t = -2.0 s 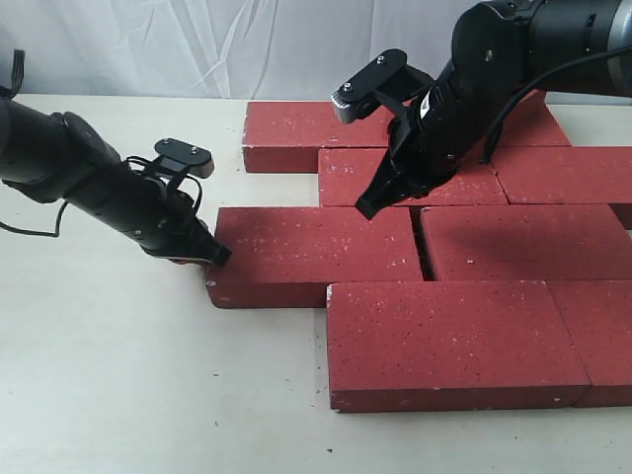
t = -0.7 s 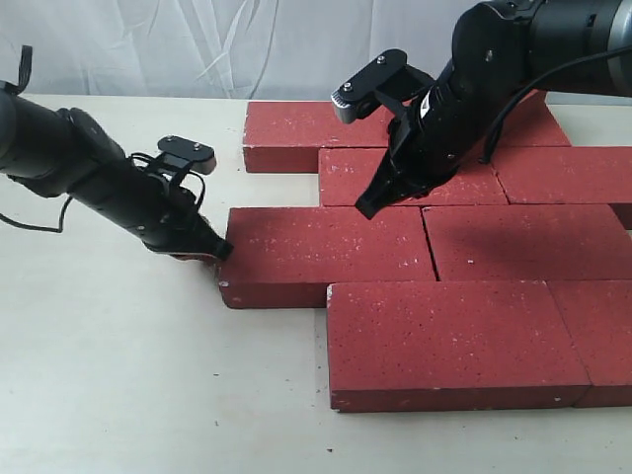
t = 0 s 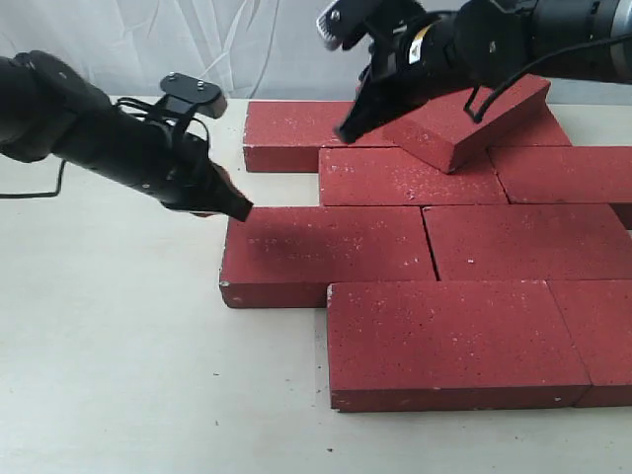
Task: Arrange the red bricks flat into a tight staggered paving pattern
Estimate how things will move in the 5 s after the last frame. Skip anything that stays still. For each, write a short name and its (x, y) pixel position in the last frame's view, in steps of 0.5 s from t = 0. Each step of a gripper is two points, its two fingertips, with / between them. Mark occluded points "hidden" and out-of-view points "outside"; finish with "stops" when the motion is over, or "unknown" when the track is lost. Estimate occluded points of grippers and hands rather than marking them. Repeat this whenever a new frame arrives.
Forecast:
red brick: (467, 113) (467, 113) (463, 114) (456, 117) (455, 117) (449, 118) (433, 121) (433, 121) (435, 115) (431, 95) (416, 70)
robot's left gripper: (244, 208)/(244, 208) (320, 158)/(320, 159) (357, 165)/(357, 165) (350, 154)/(350, 155) (347, 148)/(348, 148) (348, 149)/(349, 149) (326, 145)/(326, 145) (351, 144)/(351, 145) (369, 144)/(369, 144) (372, 104)/(372, 105) (349, 101)/(350, 101)
robot's right gripper: (366, 90)/(366, 90) (529, 17)/(529, 17) (540, 63)/(540, 63) (522, 71)/(522, 71) (538, 58)/(538, 58) (518, 85)/(518, 85) (513, 64)/(513, 64) (512, 94)/(512, 94) (506, 94)/(506, 94) (516, 43)/(516, 43) (498, 12)/(498, 12)

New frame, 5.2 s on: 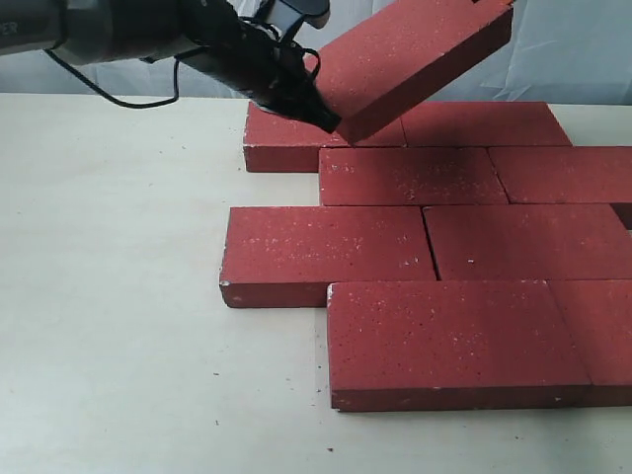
red brick: (410, 59) (341, 85) (272, 110) (215, 133) (179, 154) (142, 174) (133, 189) (133, 195) stops
robot's left gripper: (328, 107)/(328, 107) (274, 119)/(274, 119) (198, 97)/(198, 97) (93, 150)/(93, 150) (35, 148)/(35, 148) (29, 167)/(30, 167) (35, 167)/(35, 168) (39, 168)/(39, 168) outside (10, 209)/(10, 209) (11, 209)/(11, 209)
robot's right gripper: (484, 11)/(484, 11) (453, 47)/(453, 47) (405, 132)/(405, 132) (292, 137)/(292, 137) (231, 168)/(231, 168) (226, 187)/(226, 187) (240, 183)/(240, 183) (251, 179)/(251, 179) (256, 159)/(256, 159) (253, 157)/(253, 157) (240, 175)/(240, 175)

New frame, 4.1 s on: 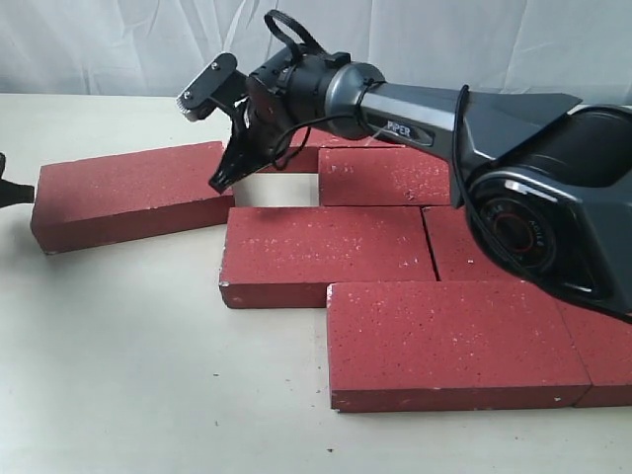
robot's left gripper: outside (10, 207)/(10, 207) (11, 209)/(12, 209) (37, 201)/(38, 201) (39, 201)/(40, 201) (51, 186)/(51, 186) (45, 184)/(45, 184) (33, 184)/(34, 185) (41, 178)/(42, 178) (65, 161)/(66, 161) (53, 164)/(53, 164)
robot's right gripper: (251, 155)/(251, 155) (251, 165)/(251, 165) (240, 175)/(240, 175) (231, 179)/(231, 179) (229, 177)/(229, 177) (239, 174)/(239, 174) (201, 213)/(201, 213) (167, 221)/(167, 221) (166, 219)/(166, 219) (166, 219)/(166, 219) (171, 227)/(171, 227)

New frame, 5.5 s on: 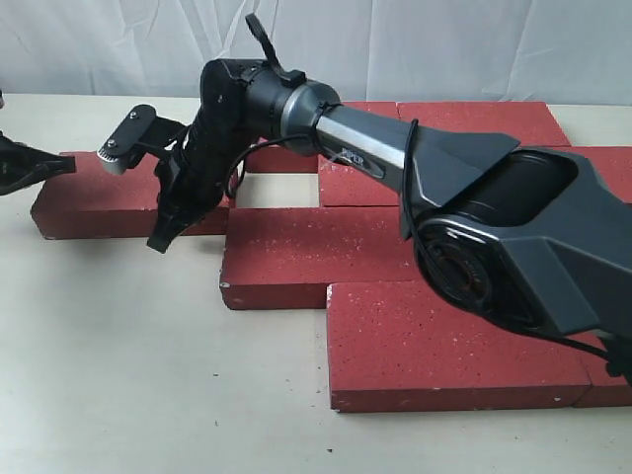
robot's left gripper: (43, 165)/(44, 165) (58, 163)/(58, 163) (64, 159)/(64, 159) (67, 158)/(68, 158) (52, 174)/(53, 174) (68, 171)/(69, 171) (72, 171)/(72, 171) (72, 171)/(73, 171) (73, 171)/(74, 171) (74, 171)/(74, 171) (62, 160)/(62, 160)
robot's right gripper: (167, 228)/(167, 228) (172, 227)/(172, 227) (173, 230)/(173, 230) (223, 156)/(223, 156) (259, 179)/(259, 179) (250, 190)/(250, 190) (249, 185)/(249, 185) (240, 170)/(240, 170) (227, 153)/(227, 153) (232, 168)/(232, 168) (227, 153)/(227, 153)

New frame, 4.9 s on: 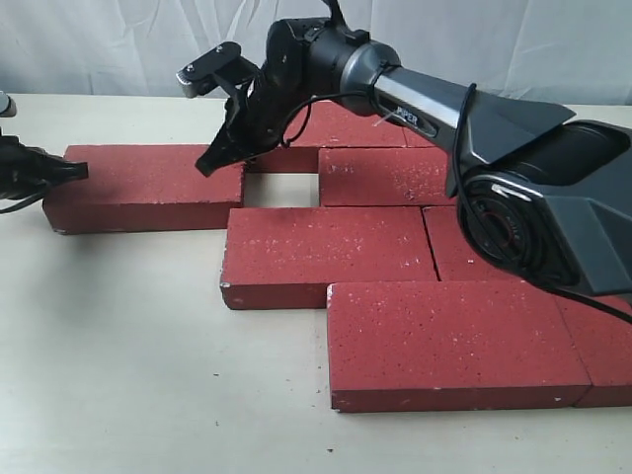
red brick: (145, 189) (145, 189) (144, 189) (144, 190) (144, 190) (143, 191) (143, 191) (143, 191) (146, 190) (159, 189) (174, 188)
robot's left gripper: (69, 166)/(70, 166) (47, 165)/(47, 165) (149, 77)/(149, 77) (211, 121)/(212, 121) (222, 142)/(223, 143) (214, 135)/(214, 135) (20, 123)/(20, 123) (6, 196)/(7, 196) (40, 191)/(40, 191) (77, 191)/(77, 191) (91, 190)/(91, 190)
robot's right gripper: (230, 161)/(230, 161) (255, 140)/(255, 140) (301, 121)/(301, 121) (374, 144)/(374, 144) (372, 137)/(372, 137) (371, 135)/(371, 135) (371, 132)/(371, 132) (371, 134)/(371, 134) (416, 163)/(416, 163) (421, 167)/(421, 167) (421, 166)/(421, 166)

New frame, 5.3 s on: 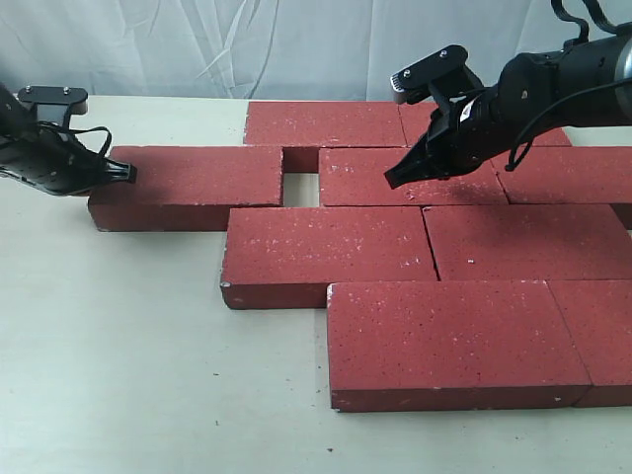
red brick: (186, 188) (211, 188) (225, 188) stops
robot's left gripper: (104, 190)/(105, 190) (127, 191)/(128, 191) (147, 188)/(148, 188) (146, 189)/(146, 189) (142, 193)/(142, 193) (112, 187)/(112, 187) (113, 187)/(113, 187) (114, 189)/(114, 189) (133, 191)/(133, 191) (133, 195)/(134, 195) (142, 196)/(142, 196)
robot's right gripper: (421, 166)/(421, 166) (421, 166)/(421, 166) (421, 166)/(421, 166) (420, 163)/(420, 163) (332, 200)/(332, 200) (279, 286)/(279, 286) (276, 297)/(276, 297) (284, 296)/(284, 296) (340, 220)/(340, 220) (363, 197)/(363, 197) (362, 195)/(362, 195)

